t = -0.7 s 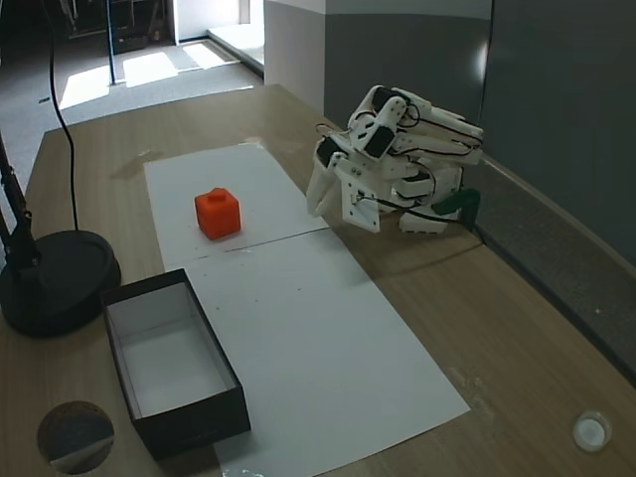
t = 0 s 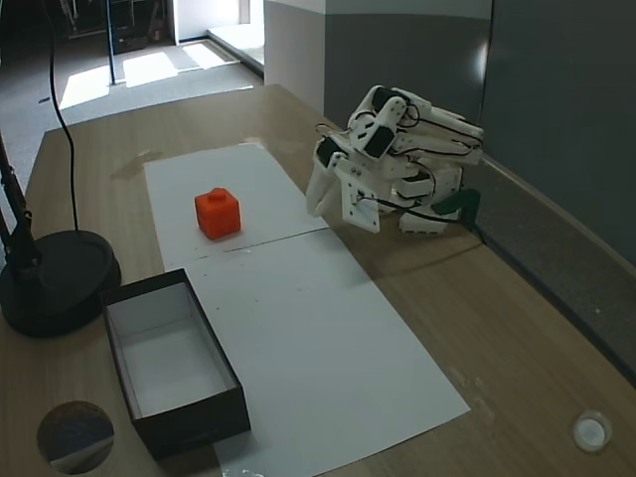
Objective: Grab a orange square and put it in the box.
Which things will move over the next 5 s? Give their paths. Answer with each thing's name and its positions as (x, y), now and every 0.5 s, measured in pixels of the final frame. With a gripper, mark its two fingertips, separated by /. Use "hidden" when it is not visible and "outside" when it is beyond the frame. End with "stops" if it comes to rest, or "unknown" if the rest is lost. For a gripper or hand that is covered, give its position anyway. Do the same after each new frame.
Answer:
orange cube block: (218, 214) (218, 214) (218, 214) (218, 214) (200, 190) (177, 160) (191, 184) (194, 236) (177, 271) (169, 287) (158, 327)
white robot gripper: (310, 212)/(317, 216) (270, 153)/(288, 182) (231, 104)/(262, 154) (192, 165)/(235, 188) (168, 167)/(211, 178) (148, 149)/(189, 154) (157, 181)/(206, 178) (157, 235)/(210, 226) (139, 270)/(191, 260) (127, 274)/(186, 269) (131, 268)/(180, 262)

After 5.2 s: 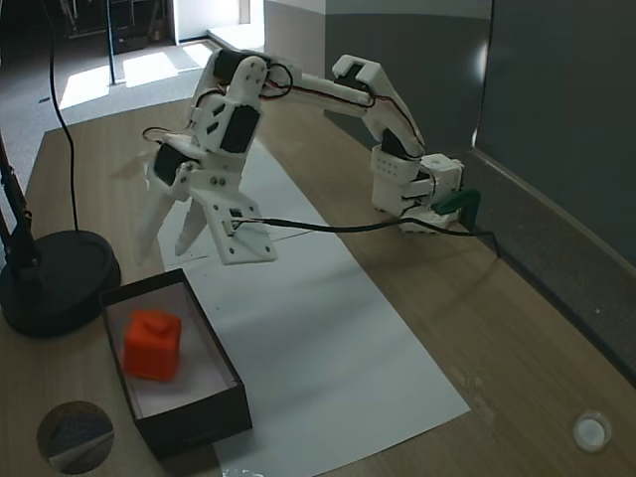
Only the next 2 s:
white robot gripper: (138, 262)/(178, 253) (202, 168)/(227, 164) (267, 73)/(276, 74) (278, 70)/(280, 74) (275, 154)/(280, 159)

